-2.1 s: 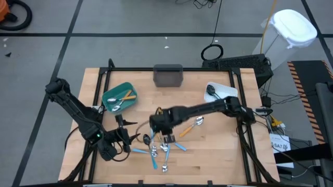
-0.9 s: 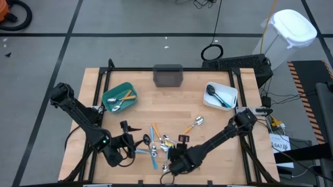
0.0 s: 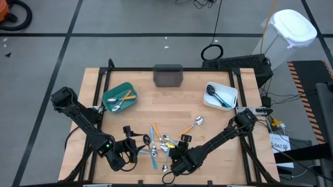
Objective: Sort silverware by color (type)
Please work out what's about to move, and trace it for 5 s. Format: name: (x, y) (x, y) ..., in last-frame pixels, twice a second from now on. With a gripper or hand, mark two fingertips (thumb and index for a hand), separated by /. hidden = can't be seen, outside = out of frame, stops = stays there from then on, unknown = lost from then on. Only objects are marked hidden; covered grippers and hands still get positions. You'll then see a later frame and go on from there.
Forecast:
spoon with light blue handle: (175, 143) (175, 143) (175, 144) (174, 143) (175, 137) (177, 124) (177, 109) (175, 96) (172, 83) (171, 75) (170, 76)
robot's left gripper: (144, 135)/(146, 145) (146, 138)/(147, 148) (149, 134)/(151, 145) (152, 127)/(154, 137) (157, 127)/(158, 138) (154, 126)/(155, 136) (154, 124)/(156, 135) (151, 124)/(152, 134) (148, 116)/(150, 125) (148, 112)/(151, 120) (149, 112)/(152, 121)
robot's right gripper: (177, 149)/(179, 144) (175, 148)/(177, 142) (177, 148)/(179, 143) (177, 145)/(177, 144) (178, 136)/(178, 135) (181, 122)/(181, 120) (179, 109)/(179, 108) (174, 93)/(174, 92) (172, 79)/(171, 78) (170, 76)/(170, 74) (170, 75)/(170, 74)

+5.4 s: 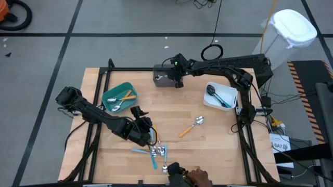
robot's left gripper: (149, 113)/(152, 121) (149, 113)/(152, 122) (149, 113)/(152, 122) (149, 113)/(152, 122) (149, 114)/(153, 123) (154, 121)/(157, 130) (153, 130)/(157, 140) (155, 141)/(157, 151) (158, 143)/(159, 153) (160, 137)/(162, 147) (161, 136)/(162, 145)
robot's right gripper: (169, 76)/(169, 75) (169, 76)/(169, 75) (169, 76)/(169, 73) (169, 77)/(169, 74) (175, 120)/(174, 117) (176, 140)/(175, 137) (170, 151)/(168, 146) (167, 152)/(164, 145) (166, 149)/(163, 142) (167, 150)/(164, 144) (172, 149)/(171, 146)

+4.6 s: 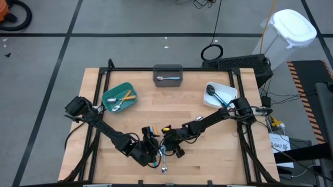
spoon with light blue handle: (164, 160) (162, 160) (161, 159) (160, 159) (160, 158) (161, 156) (166, 152) (173, 139) (180, 127) (182, 113) (176, 97)
robot's left gripper: (160, 136)/(162, 146) (160, 136)/(162, 145) (160, 136)/(162, 145) (161, 135)/(163, 145) (161, 135)/(163, 144) (161, 135)/(163, 144) (162, 134)/(164, 144) (166, 130)/(168, 140) (165, 122)/(169, 131) (166, 126)/(169, 135) (165, 126)/(168, 135)
robot's right gripper: (168, 151)/(165, 145) (174, 148)/(173, 146) (170, 152)/(168, 148) (167, 155)/(164, 150) (168, 153)/(166, 149) (169, 151)/(168, 150) (175, 154)/(174, 152) (186, 141)/(186, 140) (198, 126)/(197, 124) (192, 110)/(192, 109) (182, 92)/(183, 90)

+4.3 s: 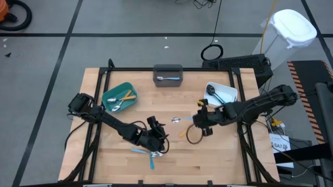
spoon with light blue handle: (185, 119) (178, 103) (172, 87) (166, 72) (166, 70) (167, 72) (168, 75) (170, 76) stops
human hand: outside outside outside outside (200, 181)/(203, 175) (199, 180)/(202, 173) (198, 180)/(201, 173) (199, 181)/(202, 175) (204, 185)/(207, 181) outside outside
robot's left gripper: (166, 125)/(169, 134) (166, 126)/(169, 135) (165, 126)/(167, 135) (163, 127)/(166, 136) (158, 125)/(161, 134) (160, 121)/(164, 130) (160, 121)/(164, 129) (160, 121)/(164, 129) (160, 121)/(164, 129) (159, 122)/(162, 131) (159, 131)/(159, 141)
robot's right gripper: (195, 118)/(195, 116) (185, 98)/(185, 96) (178, 85)/(178, 83) (173, 73)/(173, 72) (173, 72)/(173, 70) (174, 73)/(174, 72) (175, 76)/(175, 75) (174, 76)/(175, 74) (177, 79)/(177, 77) (190, 119)/(188, 117) (192, 131)/(190, 129)

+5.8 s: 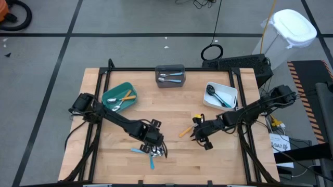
spoon with orange handle: (158, 141) (158, 141) (158, 139) (163, 136) (167, 137) (169, 138) (170, 137) hidden hidden hidden hidden
robot's left gripper: (158, 134)/(155, 140) (158, 135)/(155, 138) (158, 134)/(155, 137) (160, 134)/(159, 136) (165, 133)/(164, 135) (165, 137)/(165, 137) (167, 135)/(167, 138) (174, 134)/(174, 140) (176, 135)/(176, 135) (177, 130)/(177, 131) (184, 124)/(184, 124)
robot's right gripper: (192, 140)/(190, 137) (191, 140)/(190, 137) (189, 136)/(187, 134) (189, 136)/(187, 134) (188, 130)/(187, 127) (188, 130)/(188, 127) (188, 132)/(188, 129) (188, 132)/(188, 129) (188, 132)/(188, 129) (193, 126)/(193, 123) (188, 127)/(188, 124)

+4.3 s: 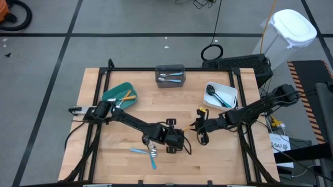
spoon with orange handle: hidden hidden hidden (173, 137) (178, 134) (182, 131) (183, 129) (188, 136) (190, 139) (193, 140) (198, 130)
robot's left gripper: (178, 134)/(178, 134) (181, 125)/(181, 125) (175, 125)/(175, 126) (178, 130)/(179, 131) (184, 129)/(184, 129) (186, 123)/(187, 123) (187, 122)/(188, 123) (192, 130)/(193, 130) (199, 135)/(199, 135) (197, 139)/(198, 141) (183, 137)/(186, 143)
robot's right gripper: (190, 129)/(189, 126) (191, 127)/(191, 124) (184, 130)/(184, 127) (182, 138)/(182, 135) (185, 145)/(184, 136) (184, 137)/(184, 127) (182, 140)/(181, 132) (185, 148)/(182, 139) (187, 151)/(184, 145) (185, 143)/(184, 141) (189, 131)/(189, 130)

